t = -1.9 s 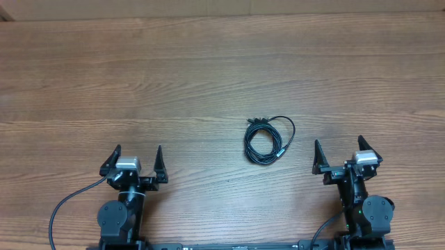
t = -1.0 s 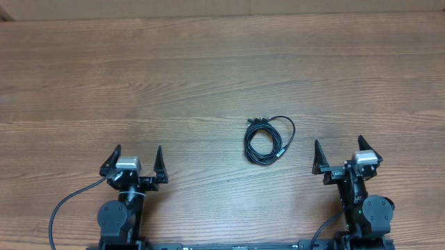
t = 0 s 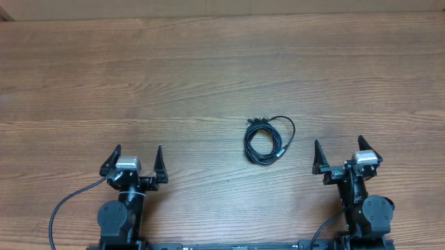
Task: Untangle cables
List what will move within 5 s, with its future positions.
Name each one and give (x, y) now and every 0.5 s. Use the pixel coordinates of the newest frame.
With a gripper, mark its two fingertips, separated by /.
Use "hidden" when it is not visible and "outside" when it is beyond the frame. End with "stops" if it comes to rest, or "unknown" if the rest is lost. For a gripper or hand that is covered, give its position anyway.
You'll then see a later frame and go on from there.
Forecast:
robot's left gripper: (121, 146)/(159, 147) (121, 146)/(159, 147) (121, 146)/(159, 147) (121, 146)/(159, 147) (122, 151)/(159, 151) (123, 162)/(159, 159) (131, 153)/(165, 149) (132, 138)/(168, 131) (135, 128)/(170, 121) (145, 103)/(178, 95) (195, 111)/(222, 112)
robot's right gripper: (318, 141)/(357, 137) (318, 141)/(357, 137) (318, 141)/(357, 137) (318, 141)/(357, 137) (320, 141)/(357, 140) (324, 142)/(359, 146) (317, 144)/(350, 149) (315, 141)/(349, 149) (313, 130)/(346, 137) (309, 129)/(342, 136) (308, 129)/(341, 136)

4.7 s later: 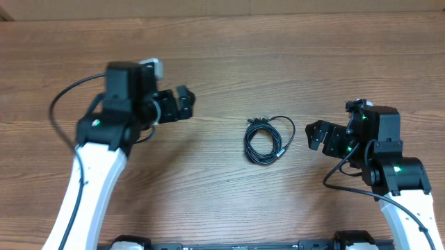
black cable bundle: (266, 140) (266, 140) (266, 140) (266, 140) (266, 140) (266, 140) (267, 142) (271, 145) (275, 148) (280, 150) (282, 150)
robot's left gripper: (163, 103)/(196, 98) (216, 122)/(240, 125) (241, 142)/(257, 147) (240, 142)/(251, 145) (241, 143)/(252, 146) (244, 147)/(251, 149) (246, 149)/(246, 149) (260, 148)/(260, 148) (262, 149)/(262, 149) (269, 150)/(270, 150) (270, 150)/(270, 150)
robot's right gripper: (309, 129)/(341, 136) (308, 128)/(341, 135) (308, 127)/(340, 135) (306, 128)/(337, 136) (304, 128)/(335, 136) (304, 128)/(335, 136) (304, 128)/(335, 136) (297, 131)/(326, 139) (289, 142)/(310, 150) (286, 141)/(305, 147) (287, 145)/(305, 151)

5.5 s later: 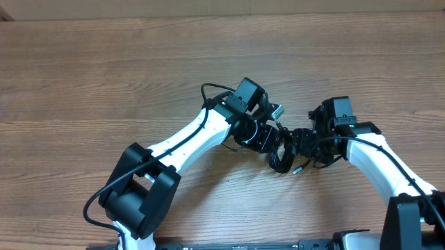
robot's left gripper: (277, 149)/(277, 149) (277, 149)/(278, 149) (277, 150)/(277, 150) (269, 155)/(269, 155) (224, 132)/(225, 132) (238, 128)/(253, 127) (255, 141)/(266, 145) (262, 138)/(273, 143) (272, 135)/(283, 139) (272, 139)/(281, 142) (272, 143)/(275, 144)
robot's right gripper: (286, 147)/(304, 152) (284, 149)/(301, 154) (286, 147)/(299, 150) (295, 151)/(295, 151) (298, 151)/(298, 151) stops

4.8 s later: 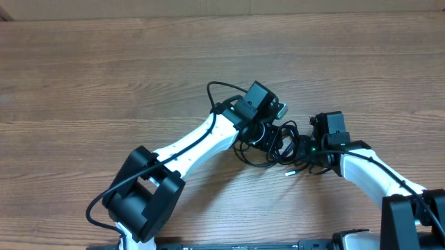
robot's left gripper: (273, 143)/(281, 146) (270, 145)/(270, 145) (225, 120)/(225, 120) (238, 115)/(251, 115) (265, 133)/(280, 139) (268, 138)/(279, 144) (271, 149)/(272, 150) (234, 133)/(234, 133) (212, 121)/(225, 114) (244, 118)/(263, 118) (265, 132)/(284, 135)
robot's right gripper: (299, 151)/(299, 151) (299, 151)/(299, 151) (299, 152)/(299, 152) (299, 152)/(299, 152) (299, 152)/(299, 152) (300, 152)/(300, 152) (300, 152)/(300, 152) (300, 152)/(300, 152) (300, 152)/(300, 152) (300, 153)/(300, 153) (295, 151)/(309, 158)

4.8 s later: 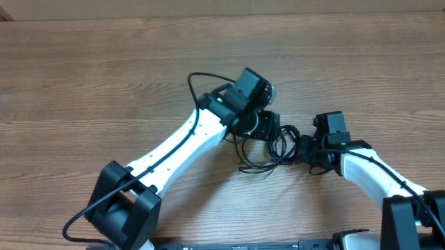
black cable bundle: (277, 147) (276, 147) (276, 147) (275, 147) (270, 144) (259, 142) (247, 144) (247, 144) (247, 144) (249, 141) (254, 132)
robot's left gripper: (261, 130)/(280, 133) (264, 129)/(283, 132) (275, 138)/(293, 142) (287, 154)/(288, 154) (289, 140)/(289, 140) (250, 120)/(250, 120) (181, 124)/(198, 117) (214, 124)/(234, 120) (224, 122)/(245, 125) (237, 133)/(246, 135) (247, 121)/(248, 121)
robot's right gripper: (299, 153)/(301, 154) (304, 138)/(322, 146) (332, 126)/(352, 141) (335, 131)/(352, 144) (328, 129)/(344, 141) (310, 131)/(325, 139) stops

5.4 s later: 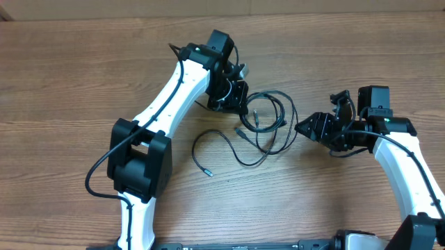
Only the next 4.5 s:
black cable bundle: (259, 124) (257, 129) (263, 136) (266, 140) stops
robot's left gripper: (246, 112)/(246, 112) (245, 120)/(245, 120) (252, 127)/(252, 127) (256, 130)/(256, 130) (255, 131)/(255, 131) (258, 131)/(258, 131) (258, 131)/(258, 131) (256, 131)/(260, 131) (248, 135)/(267, 134) (255, 140)/(272, 137)
robot's right gripper: (297, 129)/(311, 135) (291, 128)/(303, 133) (286, 127)/(295, 131) (284, 132)/(292, 134) (286, 128)/(292, 130) (289, 131)/(290, 131) stops

